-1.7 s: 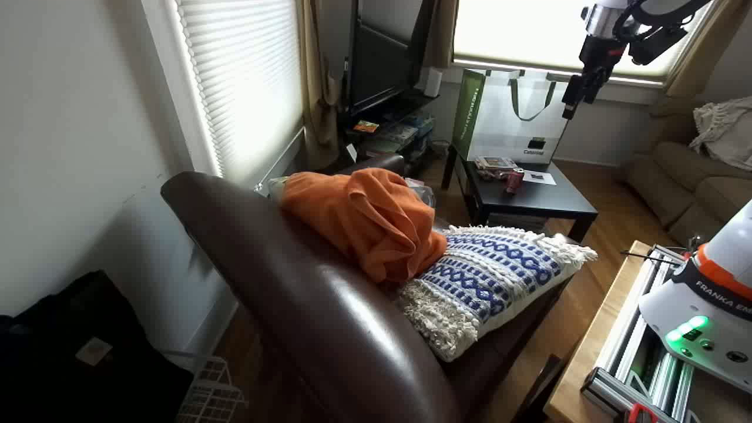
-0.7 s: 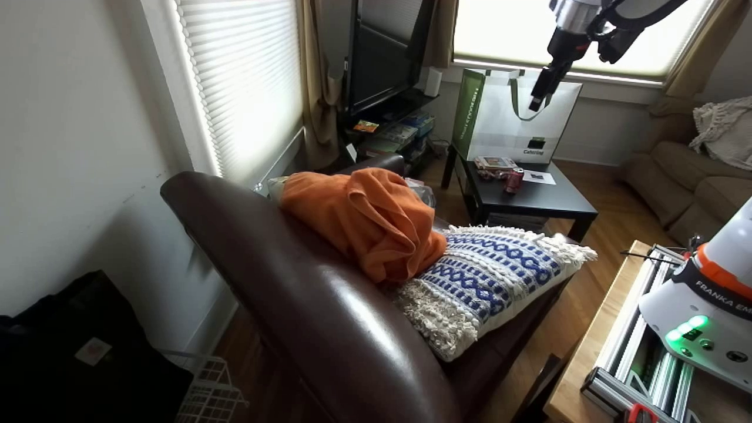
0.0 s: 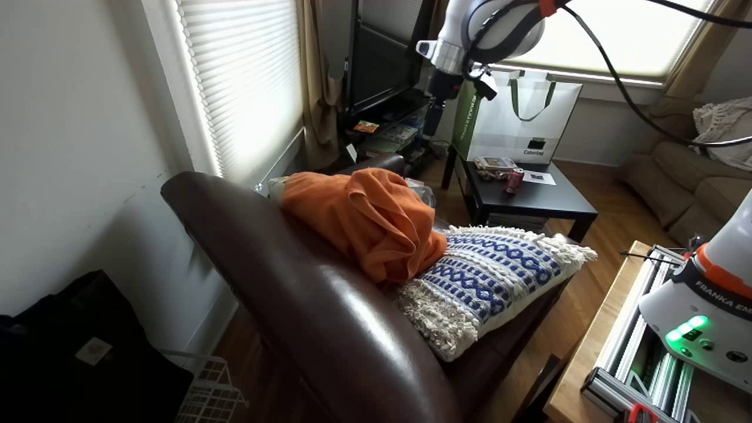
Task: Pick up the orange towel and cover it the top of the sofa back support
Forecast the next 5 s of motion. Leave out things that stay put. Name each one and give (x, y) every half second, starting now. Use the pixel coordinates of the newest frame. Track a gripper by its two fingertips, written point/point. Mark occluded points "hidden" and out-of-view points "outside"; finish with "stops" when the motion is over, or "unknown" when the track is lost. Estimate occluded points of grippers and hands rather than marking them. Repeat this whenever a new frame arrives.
orange towel: (367, 219) (367, 219) (367, 219) (367, 219) (367, 219) (367, 219) (367, 219) (367, 219) (366, 218) (361, 213) (351, 205)
gripper: (424, 131)/(422, 147) (384, 159)/(391, 172) (387, 169)/(404, 183) (371, 155)/(395, 171) (360, 155)/(382, 172) (344, 155)/(366, 174) (347, 178)/(361, 189) (359, 184)/(361, 186) (349, 179)/(351, 180) (313, 147)/(316, 147) (291, 118)/(295, 119)

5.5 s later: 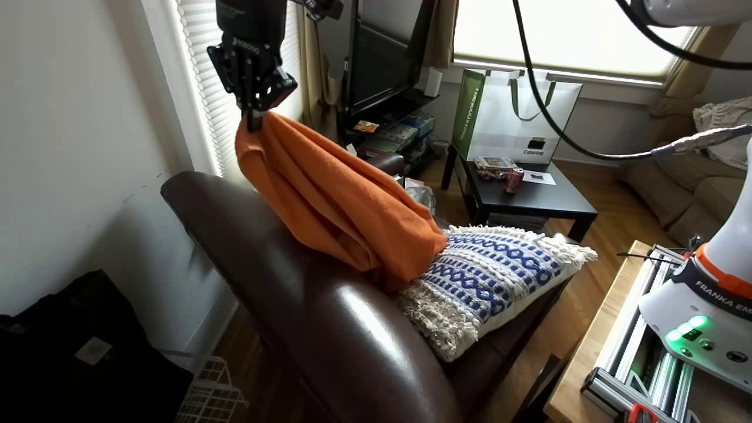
orange towel: (344, 204) (320, 208) (310, 216) (318, 240) stops
gripper: (249, 127)/(252, 129) (169, 145)/(173, 148) (144, 179)/(150, 181) (104, 174)/(133, 185) (123, 169)/(177, 201) (196, 186)/(228, 221) (236, 197)/(258, 235) (246, 185)/(259, 222) (305, 166)/(301, 193) (393, 167)/(387, 191) (439, 172)/(431, 193)

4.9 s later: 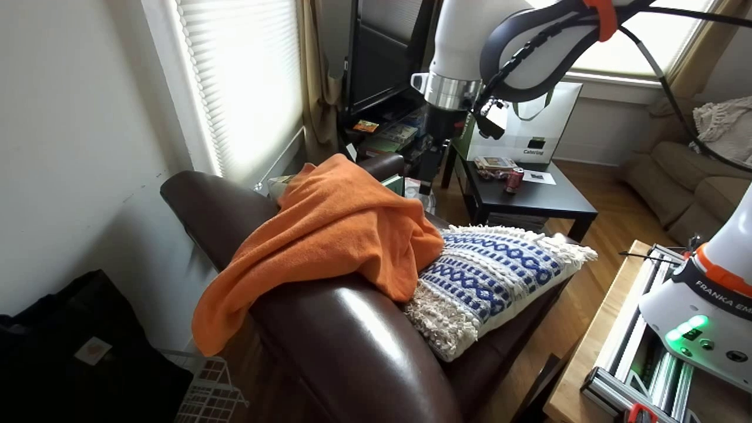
orange towel: (322, 241) (322, 241) (322, 241) (322, 241) (322, 241) (322, 241) (319, 240) (314, 238) (309, 236) (307, 232) (305, 228)
gripper: (435, 173)/(427, 193) (438, 164)/(432, 186) (437, 168)/(437, 189) (419, 183)/(422, 203) (406, 182)/(407, 201) (403, 197)/(403, 207) (401, 200)/(401, 201) (379, 185)/(379, 186) (333, 144)/(333, 146) (336, 149)/(336, 150) (285, 115)/(286, 117)

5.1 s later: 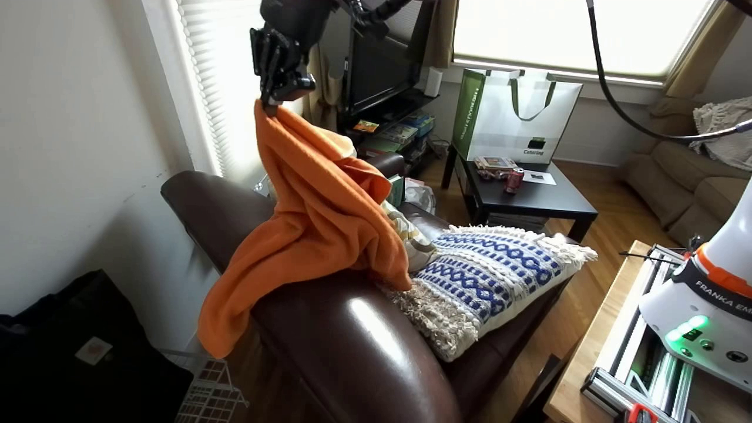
orange towel: (304, 227) (301, 234) (298, 240) (295, 247) stops
gripper: (266, 113)/(267, 114) (187, 135)/(190, 136) (126, 128)/(163, 143) (193, 80)/(241, 109) (245, 123)/(272, 149) (259, 117)/(276, 144) (310, 131)/(311, 152) (354, 154)/(346, 170) (370, 175)/(363, 186) (362, 182)/(361, 184) (338, 171)/(338, 171)

